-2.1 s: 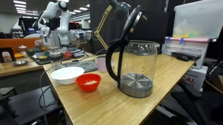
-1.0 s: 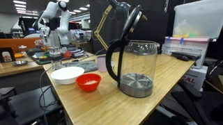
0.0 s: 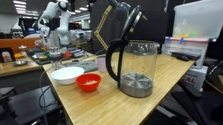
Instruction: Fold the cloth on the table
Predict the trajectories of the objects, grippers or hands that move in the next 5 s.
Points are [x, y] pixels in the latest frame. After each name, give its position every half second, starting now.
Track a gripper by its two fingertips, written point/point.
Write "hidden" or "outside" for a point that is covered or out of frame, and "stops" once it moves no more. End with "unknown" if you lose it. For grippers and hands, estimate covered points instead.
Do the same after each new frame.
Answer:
gripper: [91, 12]/[75, 12] [90, 15]/[75, 15] [86, 27]/[74, 27] [86, 27]/[74, 28] [87, 30]/[75, 31] [88, 37]/[77, 38] [88, 42]/[77, 43] [88, 42]/[77, 43] [90, 45]/[79, 46] [94, 53]/[83, 54] [94, 55]/[83, 55]

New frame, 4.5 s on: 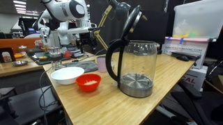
gripper: [94, 52]/[83, 53] [94, 55]/[83, 55] [94, 58]/[84, 58] [99, 60]/[88, 61] [100, 59]/[89, 59] [98, 61]/[88, 61] [99, 63]/[88, 63] [97, 63]/[90, 64] [94, 64]/[93, 64] [96, 62]/[95, 62] [90, 57]/[90, 57]

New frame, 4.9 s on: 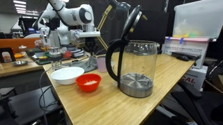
grey cloth: [85, 65] [83, 64] [80, 64] [77, 64] [72, 64] [69, 65] stops
gripper: [93, 57]/[92, 57] [88, 60]/[88, 60] [87, 57]/[86, 57] [77, 60]/[77, 60] [68, 59]/[67, 59] [64, 62]/[62, 62] [72, 61]/[64, 60] [78, 58]/[67, 57] [78, 58]/[67, 57] [80, 59]/[69, 58] [80, 61]/[69, 60]

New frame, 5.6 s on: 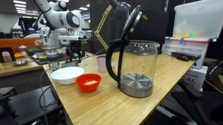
grey cloth: [69, 65] [69, 65] [72, 65] [78, 64] [82, 64] [84, 64] stops
gripper: [80, 62]/[71, 62] [78, 64]/[72, 64] [79, 63]/[77, 63] [83, 63]/[83, 63] [91, 61]/[91, 61] [96, 60]/[92, 61] [97, 59]/[91, 60] [101, 54]/[92, 56] [99, 55]/[90, 57] [97, 54]/[88, 55] [95, 59]/[86, 59]

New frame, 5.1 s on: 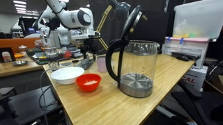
gripper: [94, 59]/[85, 59] [93, 59]/[83, 59] [95, 60]/[84, 60] [93, 60]/[82, 59] [93, 60]/[81, 59] [90, 62]/[83, 61] [89, 61]/[83, 61] [87, 61]/[84, 61] [85, 62]/[82, 62] [82, 61]/[80, 61] [79, 64]/[76, 64]

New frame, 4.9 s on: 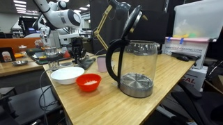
gripper: [80, 63]/[77, 64] [78, 65]/[74, 65] [76, 66]/[71, 67] [74, 68]/[69, 68] [79, 64]/[74, 65] [82, 62]/[77, 63] [82, 61]/[76, 63] [82, 56]/[75, 57] [83, 47]/[76, 49] stops

